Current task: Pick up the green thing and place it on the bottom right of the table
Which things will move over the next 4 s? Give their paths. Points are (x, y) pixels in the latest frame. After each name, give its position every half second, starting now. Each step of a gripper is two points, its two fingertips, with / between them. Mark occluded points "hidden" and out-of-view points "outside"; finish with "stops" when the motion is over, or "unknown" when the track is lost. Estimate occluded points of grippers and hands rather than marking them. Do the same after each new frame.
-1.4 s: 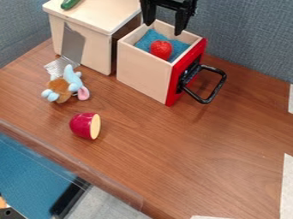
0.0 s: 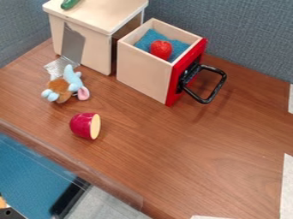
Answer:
green toy cucumber: (71, 2) (71, 2) (72, 3) (78, 6) (119, 28) (154, 64) (163, 103) (169, 141) (172, 164)
black robot gripper: outside outside outside (70, 6)/(84, 11) (112, 28)/(126, 34) (149, 63)/(162, 71) (159, 102)/(172, 110) (165, 139)/(178, 148) (168, 162)/(181, 171)

